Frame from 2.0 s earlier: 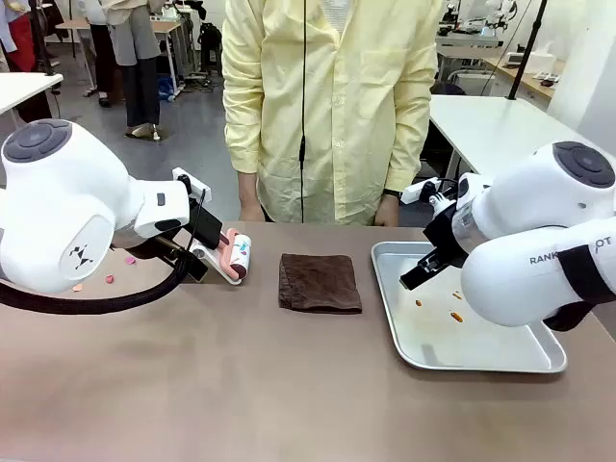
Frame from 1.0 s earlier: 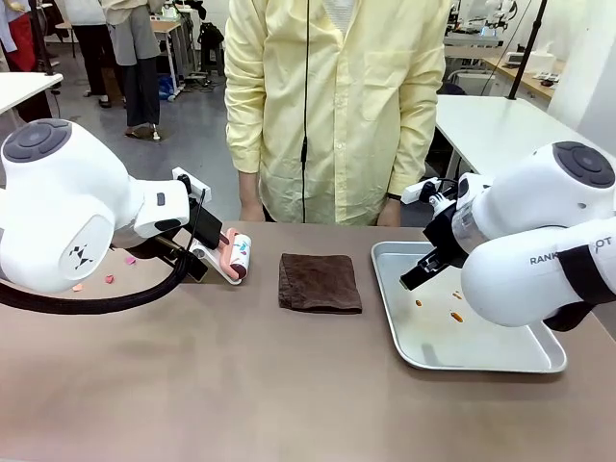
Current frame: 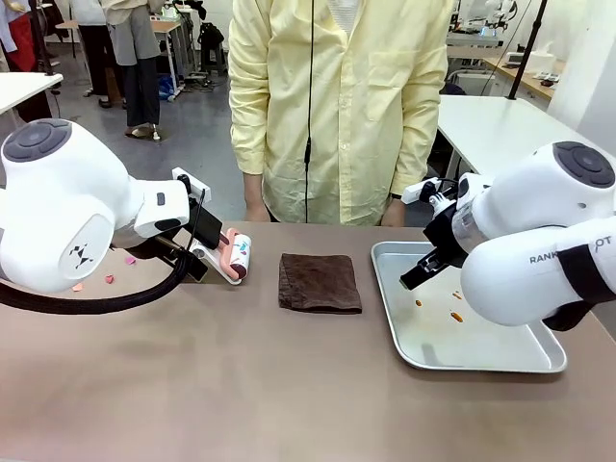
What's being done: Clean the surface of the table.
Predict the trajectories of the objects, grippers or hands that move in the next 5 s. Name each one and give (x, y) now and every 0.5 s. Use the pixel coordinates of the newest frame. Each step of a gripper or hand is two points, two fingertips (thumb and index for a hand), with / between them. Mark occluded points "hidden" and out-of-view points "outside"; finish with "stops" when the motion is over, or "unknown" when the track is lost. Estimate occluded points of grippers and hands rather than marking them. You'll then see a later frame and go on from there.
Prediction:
robot's left gripper: (200, 277)/(167, 256) (199, 256)/(164, 254) (115, 178)/(97, 207) (28, 187)/(11, 226) (28, 192)/(9, 232) (46, 186)/(25, 224) (147, 181)/(116, 204) (186, 206)/(154, 223) (193, 218)/(162, 235) (194, 217)/(163, 235) (200, 205)/(170, 225)
robot's right gripper: (434, 261)/(403, 282) (451, 264)/(424, 260) (521, 248)/(516, 210) (583, 243)/(603, 196) (588, 251)/(604, 205) (573, 247)/(579, 205) (470, 226)/(446, 199) (365, 270)/(331, 255) (355, 288)/(319, 275) (355, 289)/(319, 276) (376, 285)/(339, 278)

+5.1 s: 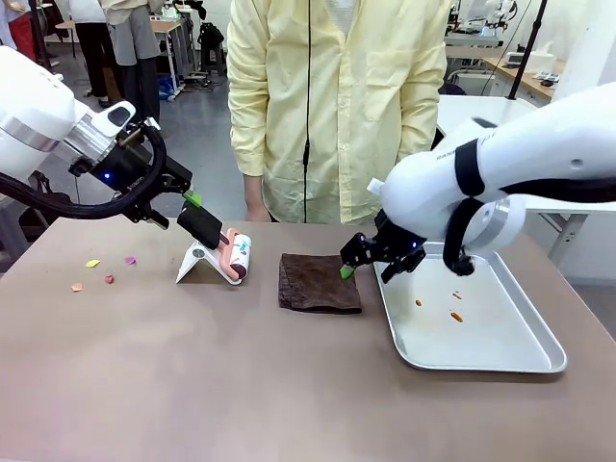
pink lint roller with black handle: (218, 241) (218, 241) (218, 241) (218, 241) (218, 241) (218, 241) (221, 230) (223, 217) (208, 206) (125, 198) (41, 191)
brown cloth: (319, 283) (319, 283) (319, 283) (319, 283) (319, 283) (319, 283) (315, 279) (310, 274) (323, 267) (405, 253) (487, 239)
robot's left gripper: (201, 205)/(171, 225) (202, 204)/(173, 225) (207, 208)/(178, 230) (208, 210)/(179, 232) (203, 222)/(195, 228) (200, 225)/(200, 225) (203, 223)/(197, 228) (204, 222)/(197, 227) (201, 182)/(196, 190) (120, 156)/(121, 167) outside
robot's right gripper: (382, 280)/(345, 273) (362, 265)/(326, 255) (364, 274)/(328, 264) (362, 279)/(326, 270) (355, 282)/(331, 277) (351, 284)/(332, 280) (340, 280)/(337, 280) (337, 279)/(335, 279) (317, 234)/(315, 233) (398, 229)/(399, 227) (507, 214)/(509, 211)

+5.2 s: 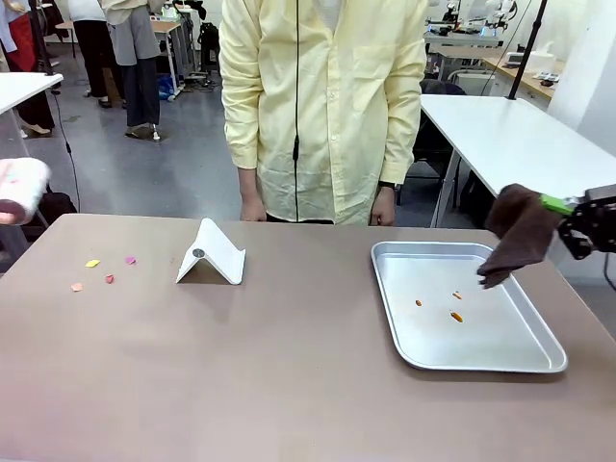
brown cloth: (520, 234) (552, 243) (552, 244) (552, 244) (552, 244) (552, 244) (551, 245) (534, 256) (497, 272) (481, 287) (468, 296)
hand on the right: (372, 221)/(378, 227) (373, 223)/(379, 229) (374, 225)/(380, 232) (376, 225)/(382, 232) (395, 191)/(407, 209) (409, 183)/(436, 209) (410, 190)/(443, 219) (409, 189)/(442, 219) (407, 190)/(440, 221) (404, 191)/(434, 224) (386, 197)/(391, 208)
robot's right gripper: (541, 206)/(544, 203) (579, 219)/(582, 216) (574, 219)/(577, 216) (574, 219)/(577, 216) (574, 219)/(577, 216) (574, 219)/(577, 216) (574, 219)/(577, 216) (553, 230)/(555, 228) (501, 252)/(500, 250) (488, 267)/(486, 266) (473, 286)/(472, 285)

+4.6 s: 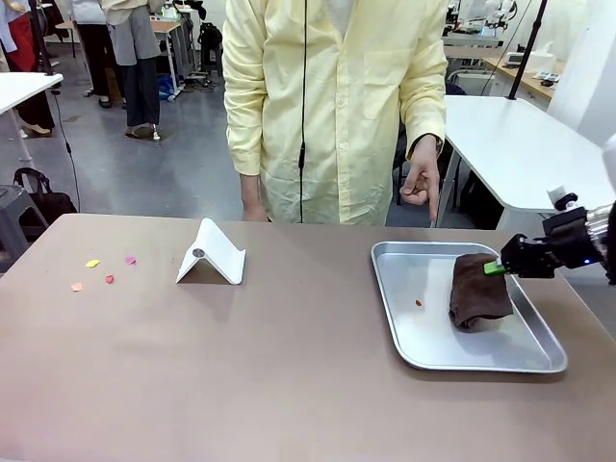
brown cloth: (478, 291) (466, 298) (455, 299) (435, 299) (415, 304) (413, 305) (461, 296) (469, 290) (503, 278) (525, 275) (524, 277)
hand on the left: (267, 225)/(259, 235) (259, 228)/(252, 237) (248, 229)/(240, 239) (239, 232)/(232, 242) (236, 228)/(228, 237) (250, 222)/(243, 232) (270, 222)/(263, 232) stops
hand on the right: (403, 192)/(432, 224) (382, 198)/(381, 204) (374, 219)/(378, 225) (370, 229)/(376, 237) (366, 227)/(372, 236) (369, 225)/(375, 234) (388, 226)/(395, 235) stops
robot's right gripper: (487, 273)/(485, 271) (469, 288)/(468, 286) (453, 294)/(451, 293) (430, 293)/(429, 292) (410, 299)/(408, 298) (413, 298)/(411, 297) (472, 289)/(471, 288) (481, 271)/(480, 269) (513, 244)/(514, 241) (543, 252)/(546, 249) (542, 252)/(544, 249)

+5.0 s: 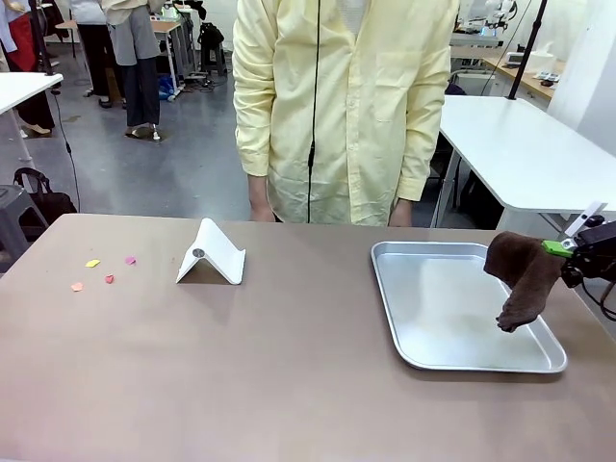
pink lint roller with black handle: hidden hidden hidden (1, 245) (4, 267) (15, 285) (30, 284) (45, 278) (53, 262) (50, 232) (47, 202)
robot's left gripper: outside outside outside outside outside outside outside (2, 270)/outside (45, 260)/(38, 269) (72, 253)/(66, 262) (55, 211)/(51, 222)

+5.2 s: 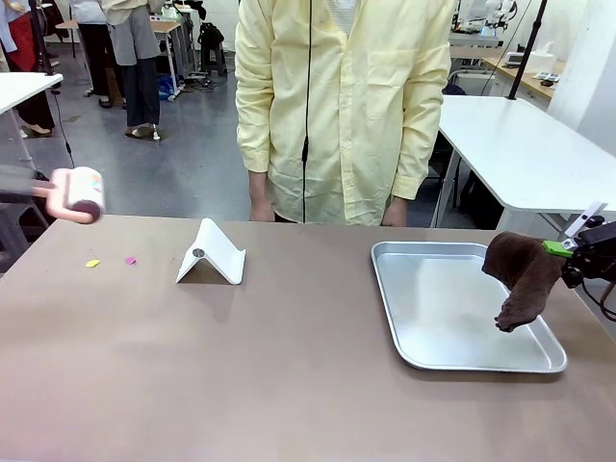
pink lint roller with black handle: (46, 190) hidden hidden hidden (3, 223) (23, 239) (27, 251) (31, 250) (59, 245) (77, 230) (95, 214)
peach paper scrap: hidden hidden hidden hidden (13, 206) (64, 234) (67, 248) hidden hidden hidden hidden
magenta paper scrap: (130, 260) (130, 260) (130, 260) (130, 260) (130, 260) (130, 260) (130, 260) (130, 260) (130, 260) (134, 238) (138, 215)
hand on the left: (272, 221)/(265, 230) (272, 220)/(265, 228) (272, 218)/(265, 226) (271, 217)/(265, 224) (270, 216)/(264, 223) (269, 216)/(263, 223) (267, 217)/(260, 224) (264, 217)/(257, 225) (261, 217)/(254, 224) (264, 218)/(257, 226) (267, 219)/(260, 227)
robot's left gripper: outside outside outside outside outside outside outside outside (31, 233)/(25, 241) (70, 229)/(64, 236) (92, 227)/(86, 234)

